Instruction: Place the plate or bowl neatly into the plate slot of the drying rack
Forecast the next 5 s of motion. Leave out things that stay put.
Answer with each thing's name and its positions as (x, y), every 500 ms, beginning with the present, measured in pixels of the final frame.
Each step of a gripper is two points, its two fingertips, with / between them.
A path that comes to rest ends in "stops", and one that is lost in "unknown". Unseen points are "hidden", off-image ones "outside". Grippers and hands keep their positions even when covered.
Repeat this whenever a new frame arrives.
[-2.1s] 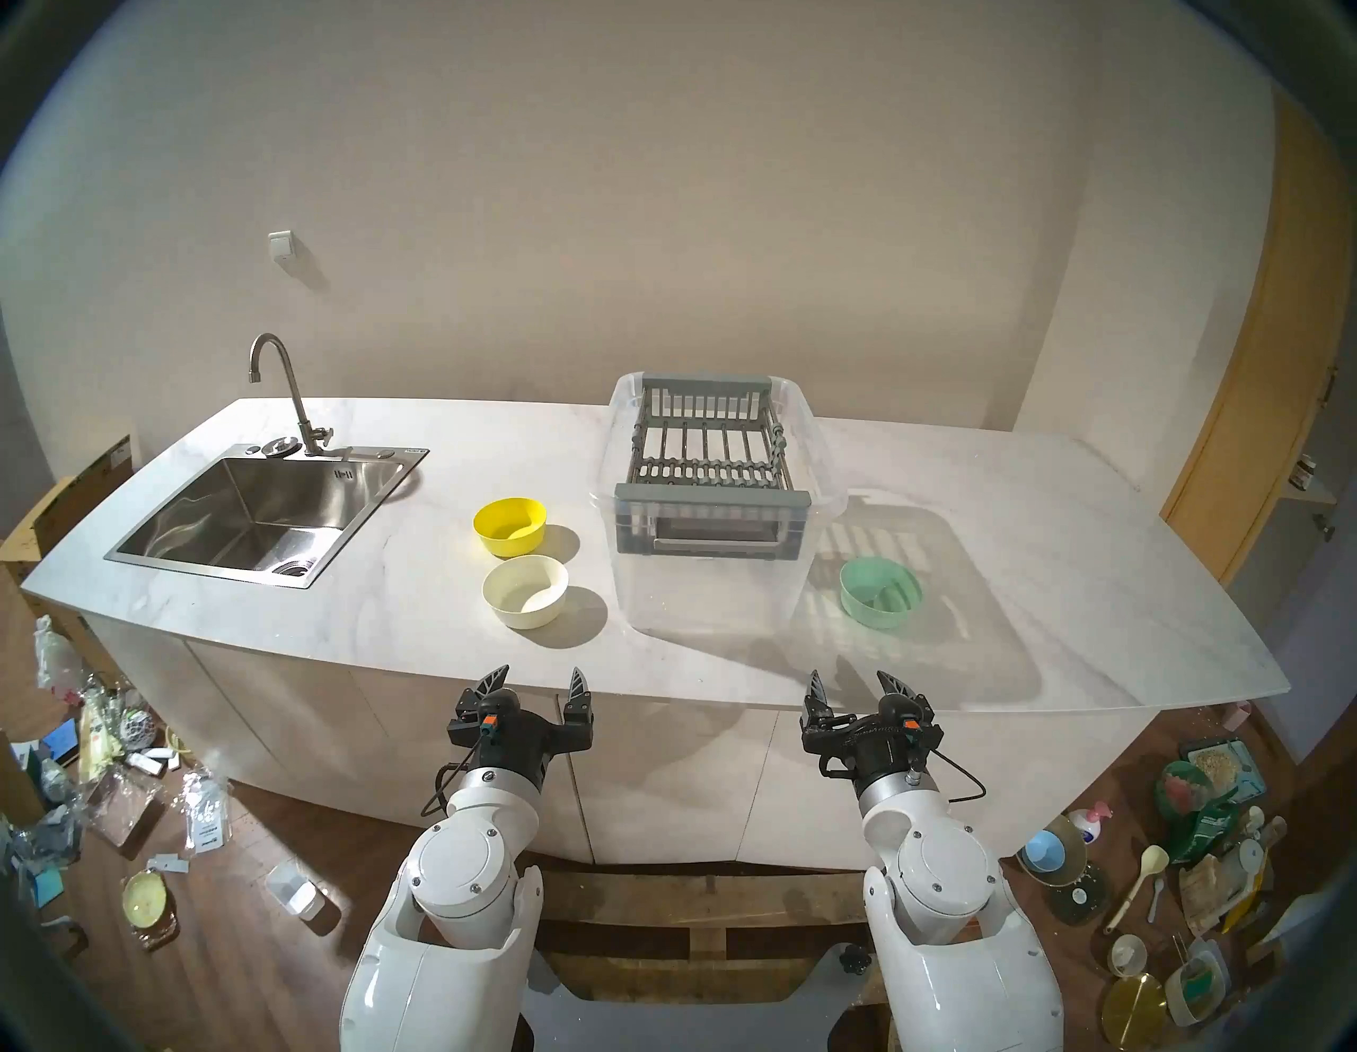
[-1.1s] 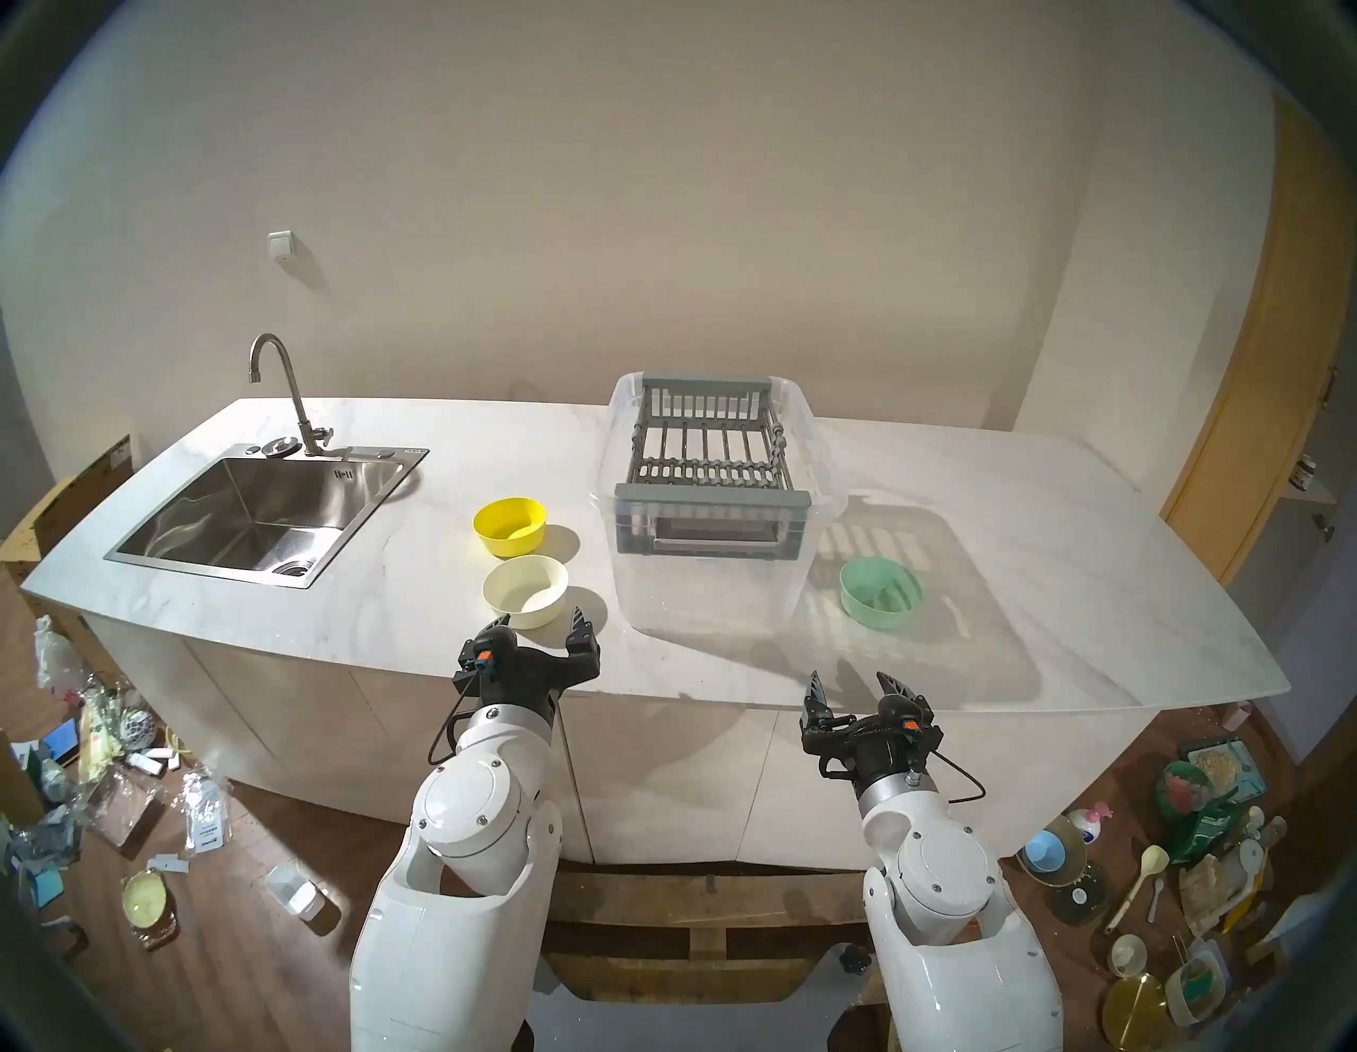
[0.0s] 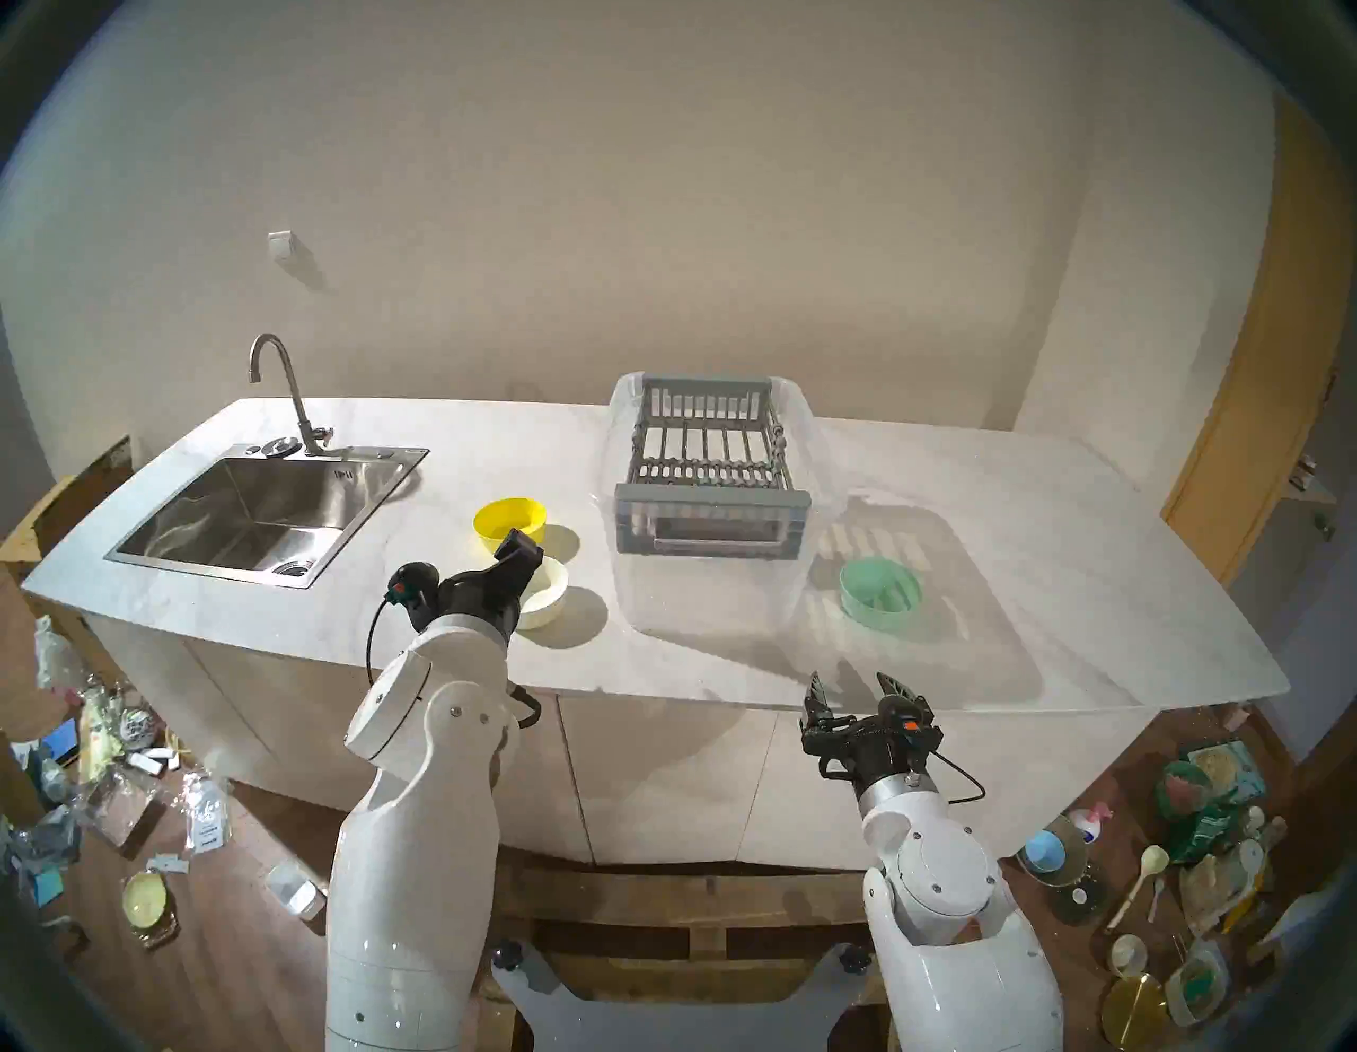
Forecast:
cream bowl: (526, 592) (526, 592) (526, 592) (526, 592) (526, 592) (526, 592) (518, 574) (509, 552) (469, 492) (503, 433) (598, 390)
robot's left gripper: (471, 575)/(513, 530) (460, 593)/(498, 543) (470, 616)/(506, 566) (475, 621)/(511, 573) (474, 628)/(510, 581) (487, 633)/(523, 588) (496, 626)/(524, 591) (499, 601)/(500, 599) (409, 520)/(410, 518) (456, 420)/(457, 418) (573, 399)/(575, 396)

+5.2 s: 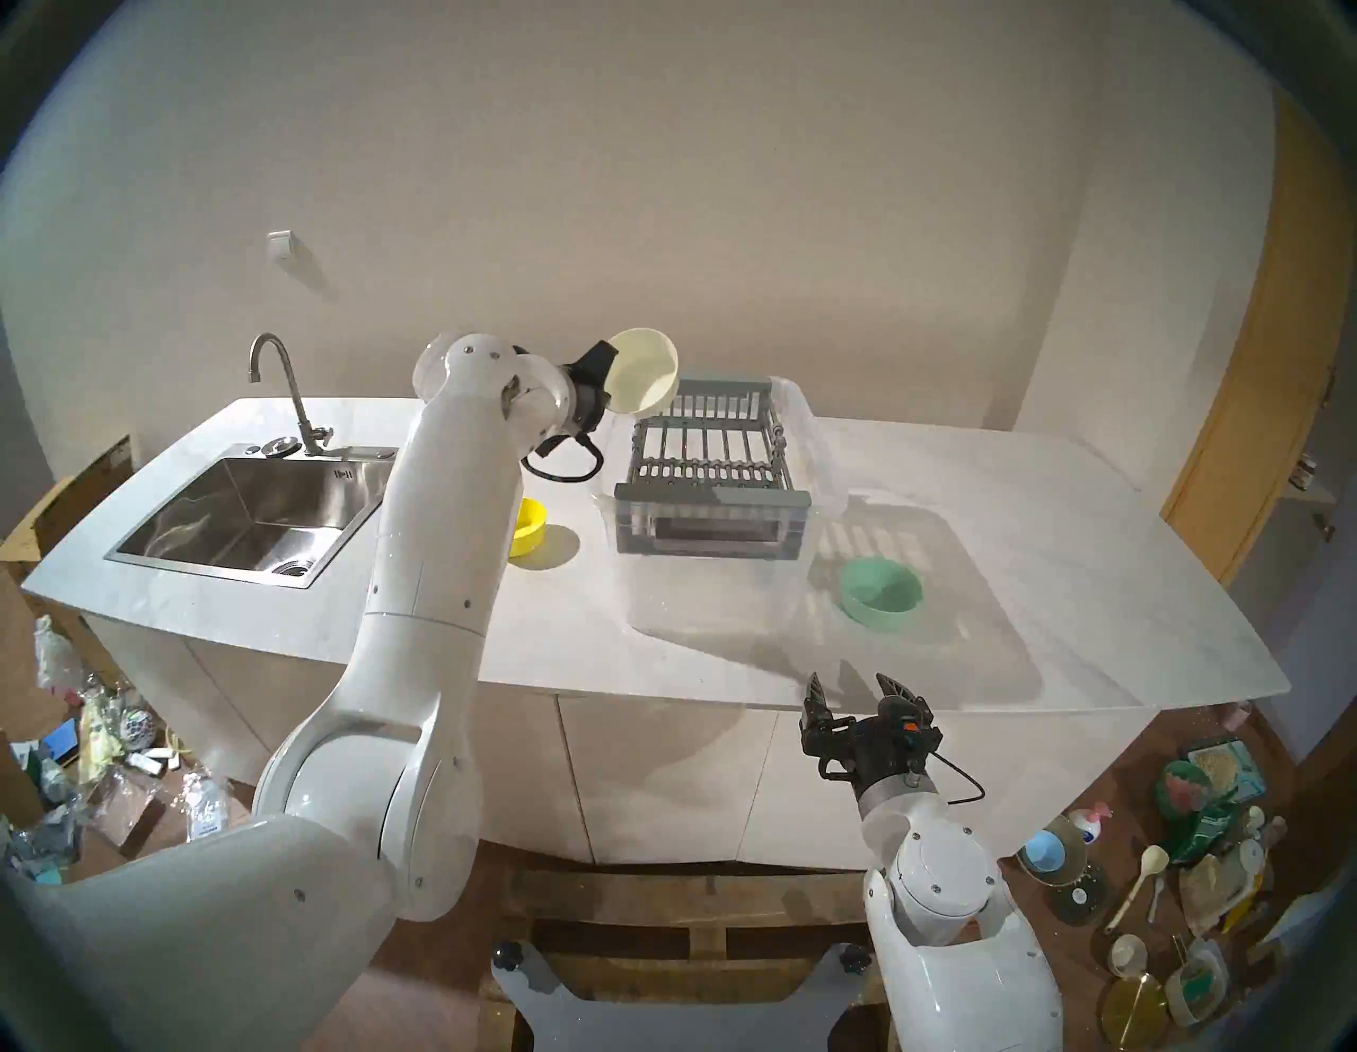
cream bowl: (636, 373) (672, 366) (707, 358) (718, 372) (714, 391) (714, 410) (713, 451) stops
robot's left gripper: (598, 401)/(599, 399) (658, 326)/(659, 324) (671, 369)/(673, 367) (682, 391)/(683, 390) (674, 409)/(676, 407) (672, 420)/(674, 418) (650, 432)/(694, 386) (625, 282)/(695, 256) (473, 274)/(547, 270) (428, 281)/(502, 293) (353, 325)/(427, 326)

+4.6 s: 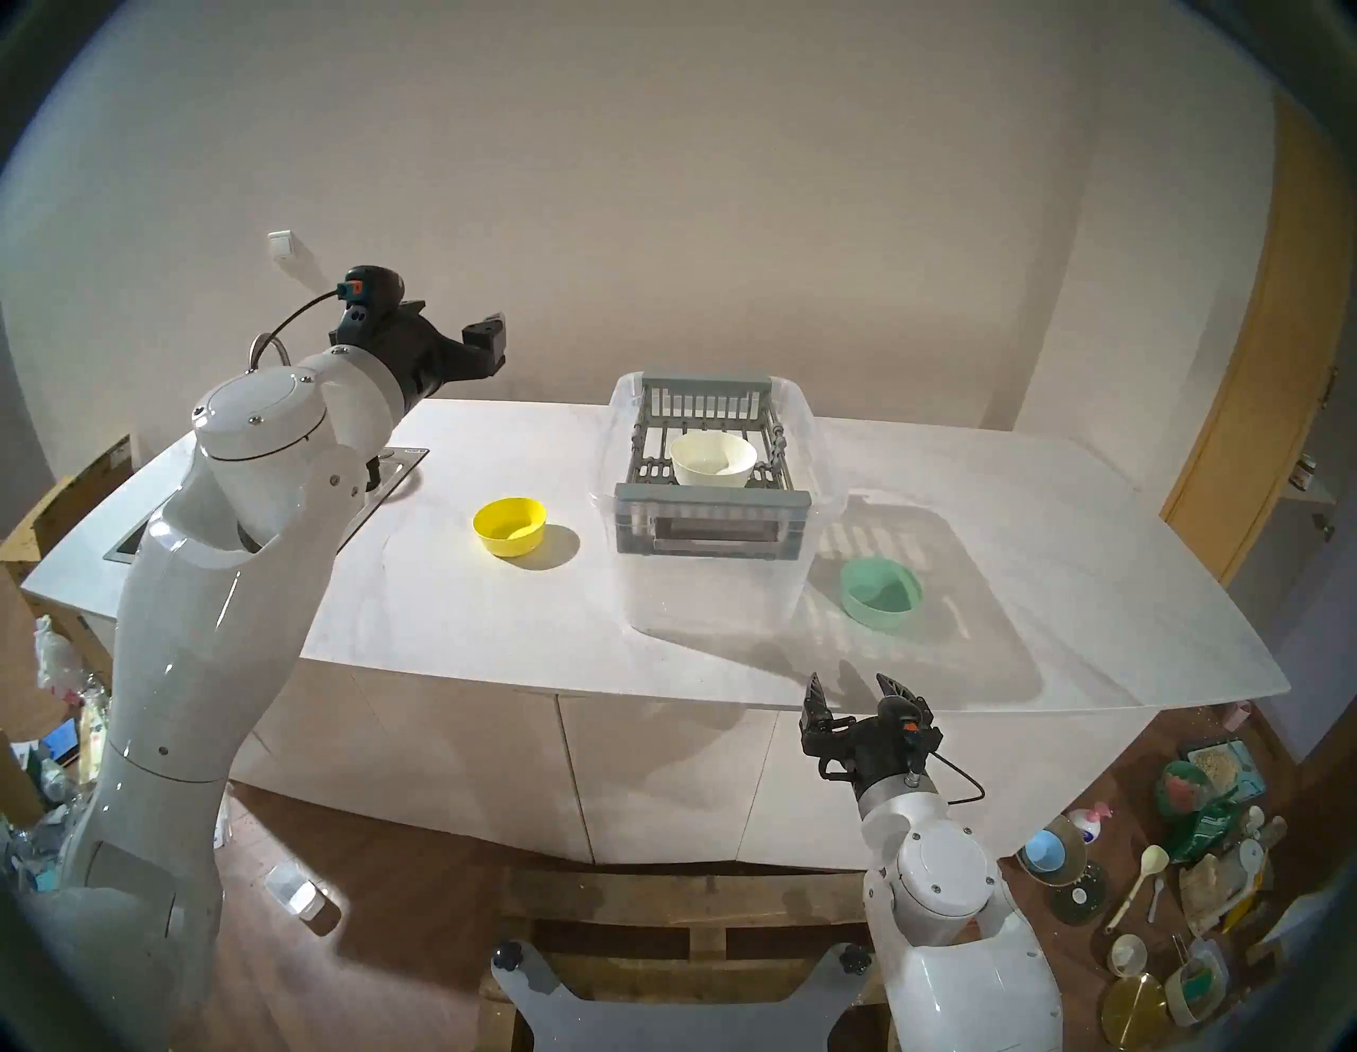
robot's left gripper: (424, 287)/(498, 298) (348, 330)/(422, 330) (361, 349)/(433, 347) (352, 391)/(423, 386) (340, 411)/(411, 405) stops
robot's right gripper: (871, 677)/(810, 676) (871, 677)/(810, 676) (871, 677)/(810, 676) (871, 677)/(810, 676) (871, 677)/(810, 676) (871, 677)/(810, 676) (878, 642)/(819, 657) (865, 561)/(812, 592) (855, 558)/(813, 600) (861, 528)/(821, 568) (868, 547)/(836, 592)

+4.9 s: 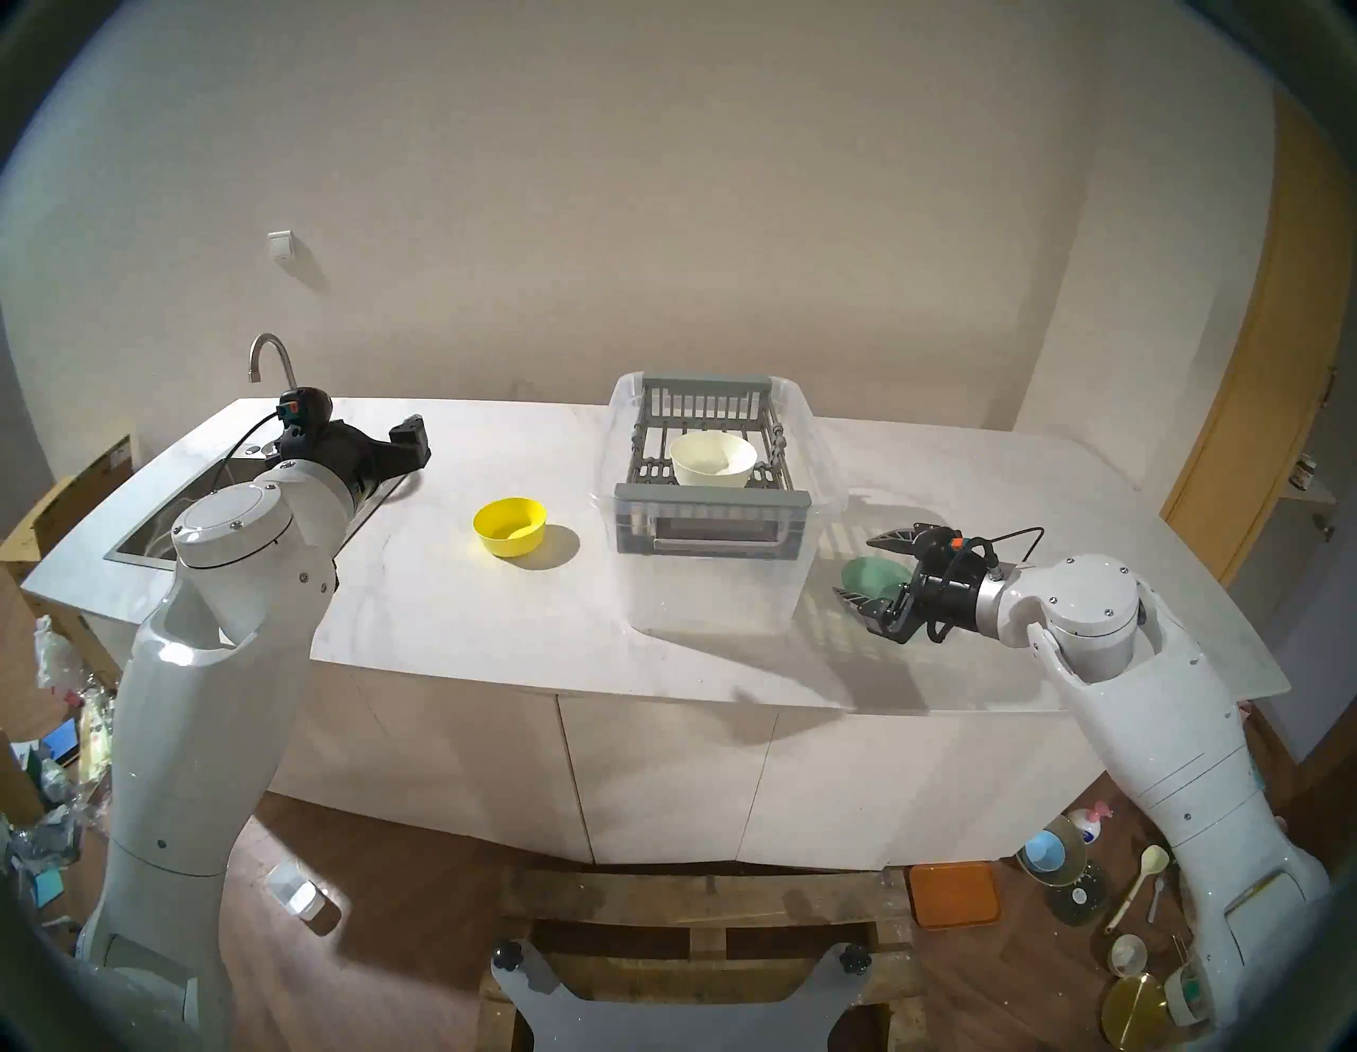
robot's right gripper: (862, 545)/(828, 589) (884, 550)/(854, 596) (888, 571)/(859, 616) (889, 590)/(860, 634) (885, 595)/(857, 637) (876, 586)/(848, 627) (863, 586)/(836, 627) (854, 585)/(827, 626) (857, 584)/(831, 626) (863, 590)/(838, 633) (856, 610)/(855, 612)

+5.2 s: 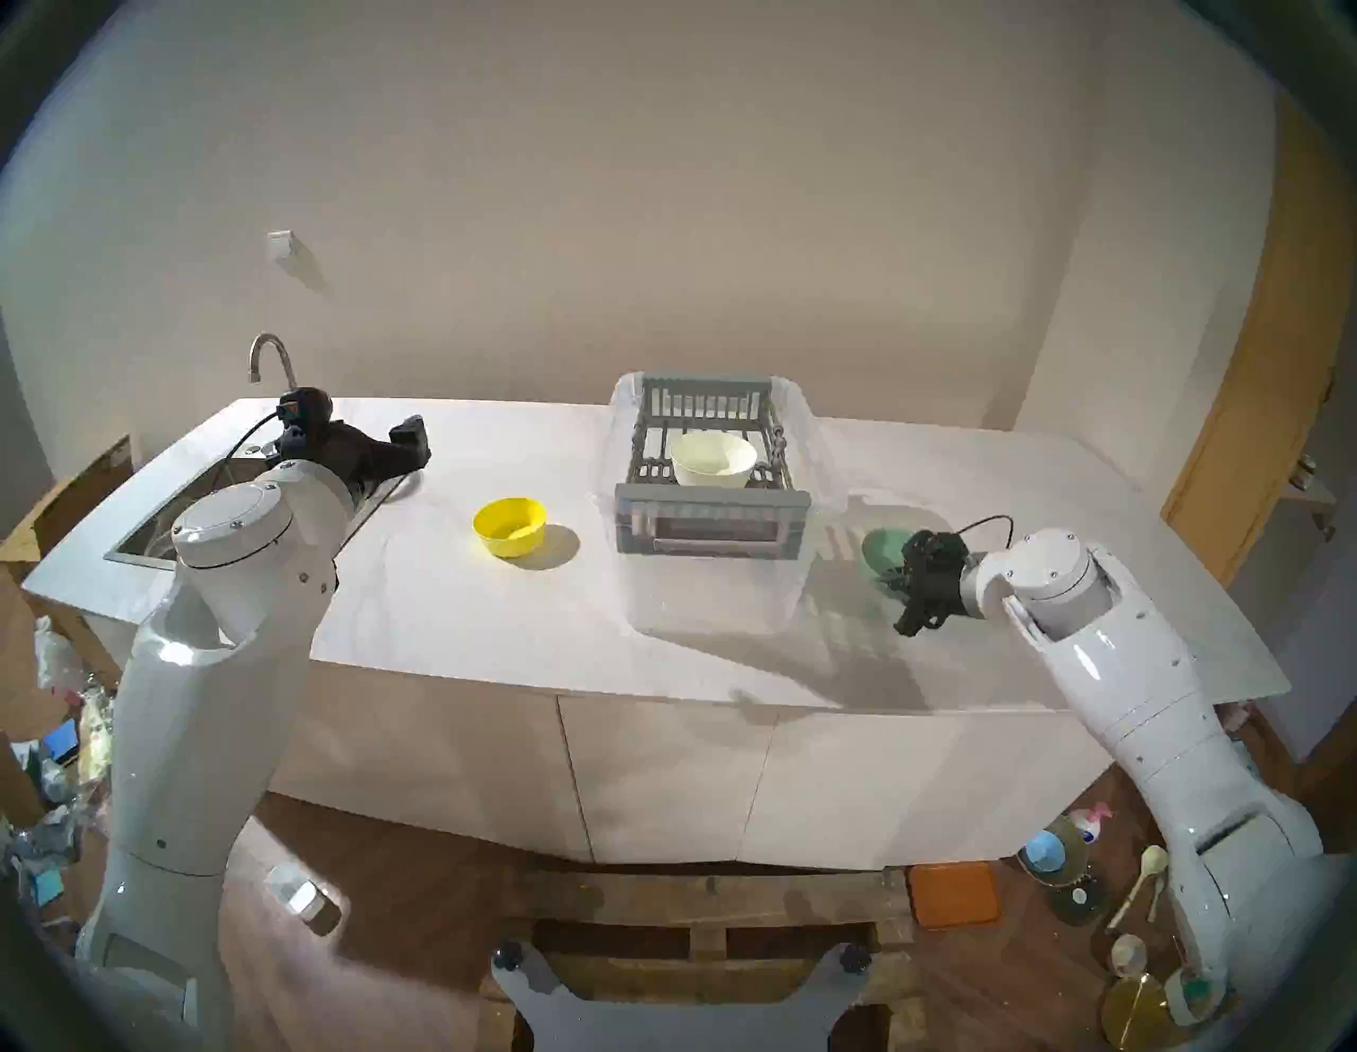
green bowl: (897, 562) (867, 470) (837, 379) (765, 372) (718, 406) (693, 429) (696, 414) (706, 410) (713, 421) (715, 456) (715, 456)
robot's right gripper: (868, 588)/(867, 590) (905, 451)/(904, 453) (851, 397)/(850, 399) (749, 390)/(748, 392) (706, 432)/(705, 434) (677, 451)/(677, 453) (683, 431)/(683, 433) (697, 428)/(697, 430) (707, 417)/(703, 454) (727, 355)/(712, 411) (852, 286)/(807, 327)

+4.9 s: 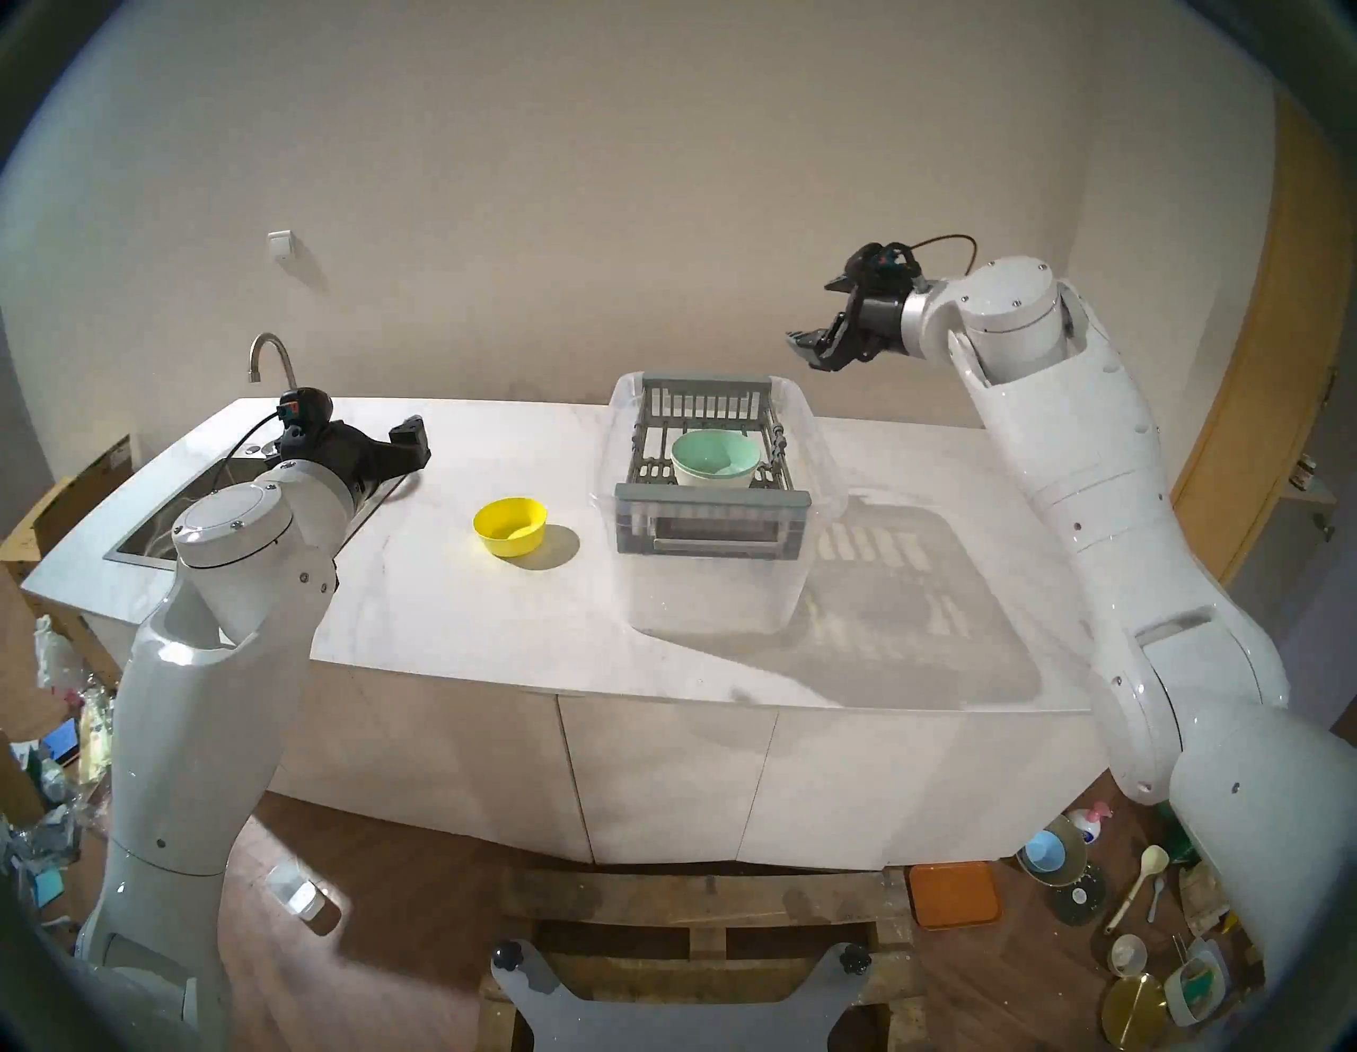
robot's left gripper: (338, 412)/(409, 407) (338, 412)/(409, 407) (338, 412)/(409, 407) (338, 412)/(409, 407) (353, 388)/(418, 366) (366, 443)/(410, 400) (384, 491)/(423, 448) (417, 528)/(456, 488) (431, 539)/(472, 505) (434, 525)/(476, 493) (441, 537)/(482, 506)
robot's right gripper: (826, 283)/(786, 329) (957, 292)/(897, 313) (940, 382)/(881, 394) (961, 368)/(901, 380) stops

